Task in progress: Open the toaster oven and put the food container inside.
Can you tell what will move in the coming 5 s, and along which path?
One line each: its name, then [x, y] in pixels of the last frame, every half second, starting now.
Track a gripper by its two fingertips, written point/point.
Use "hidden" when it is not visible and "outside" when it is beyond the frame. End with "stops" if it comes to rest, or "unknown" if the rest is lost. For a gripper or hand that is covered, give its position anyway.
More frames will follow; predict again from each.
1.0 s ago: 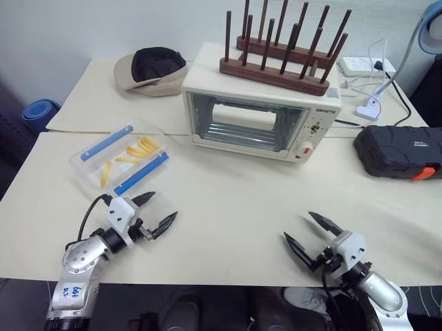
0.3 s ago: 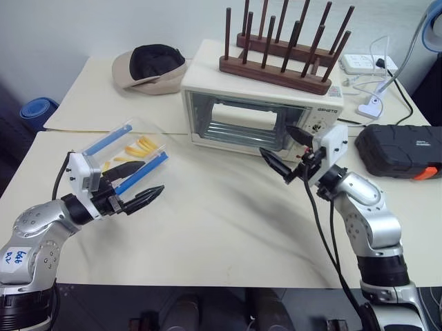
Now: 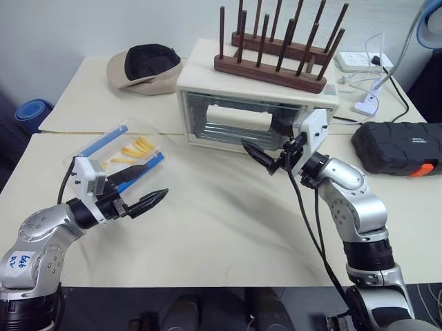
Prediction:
glass toaster oven door: [239, 123] [229, 144] [231, 148] [232, 165] [232, 176] [232, 176] [225, 176] [225, 177] [228, 177] [228, 177] [222, 177]
clear food container with blue clips and fries: [116, 162] [113, 163] [115, 162] [118, 162] [120, 162] [120, 162] [109, 165] [116, 163] [133, 157] [229, 152] [220, 159]
left gripper: [148, 166]/[168, 190] [149, 127]/[162, 139] [191, 119]/[193, 121] [196, 153]/[197, 155] [173, 173]/[176, 177] [46, 212]/[47, 215] [77, 187]/[79, 190] [100, 165]/[101, 169] [105, 146]/[106, 148] [198, 134]/[197, 139] [188, 115]/[188, 119]
right gripper: [270, 119]/[241, 140] [258, 152]/[234, 181] [264, 158]/[244, 185] [310, 179]/[285, 207] [318, 185]/[295, 218] [269, 168]/[256, 209] [260, 165]/[246, 205] [268, 169]/[252, 205] [283, 172]/[264, 205] [297, 187]/[275, 217] [296, 190]/[278, 216]

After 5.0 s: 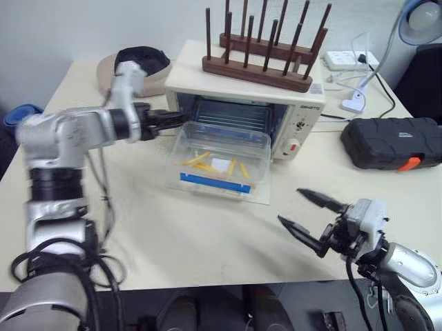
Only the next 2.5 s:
glass toaster oven door: [222, 177] [233, 176] [229, 174] [226, 175] [228, 156] [227, 128]
clear food container with blue clips and fries: [220, 159] [234, 159] [235, 130] [234, 121] stops
left gripper: [188, 115]/[188, 119] [196, 182]/[197, 185] [208, 142]/[209, 144] [171, 168]/[175, 179] [146, 167]/[154, 189] [137, 152]/[151, 177]
right gripper: [296, 190]/[278, 216] [248, 189]/[247, 191] [249, 156]/[248, 158] [280, 168]/[278, 171] [290, 172]/[288, 174] [276, 147]/[274, 150]

